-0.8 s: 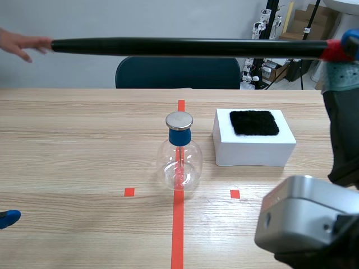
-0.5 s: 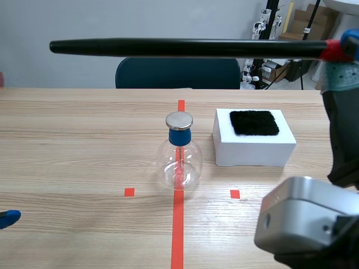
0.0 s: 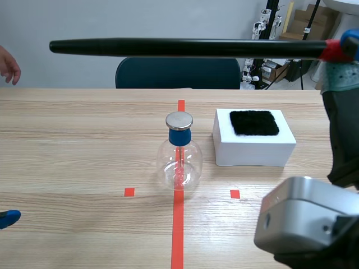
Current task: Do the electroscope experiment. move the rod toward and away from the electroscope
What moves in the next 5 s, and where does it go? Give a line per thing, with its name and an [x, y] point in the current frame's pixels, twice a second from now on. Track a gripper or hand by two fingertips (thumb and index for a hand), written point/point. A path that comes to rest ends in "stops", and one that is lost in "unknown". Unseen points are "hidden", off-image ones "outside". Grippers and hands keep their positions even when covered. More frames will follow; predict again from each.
black rod with red handle: [204, 48] [266, 3] [272, 32] [259, 65] [236, 90] [244, 64] [252, 10] [235, 61] [218, 85] stops
right gripper: [338, 54]/[347, 41] outside outside [323, 55]/[329, 45] [291, 73]/[295, 65] [311, 54]/[316, 47] [347, 13]/[355, 8] [336, 64]/[343, 52] [320, 85]/[327, 74] stops
human hand: [7, 82]/[14, 85] [25, 75]/[28, 81] [25, 77]/[28, 83] [24, 79]/[26, 85] [23, 79]/[24, 86] [23, 79]/[25, 86] [22, 79]/[24, 86] [20, 81]/[22, 87] outside outside outside

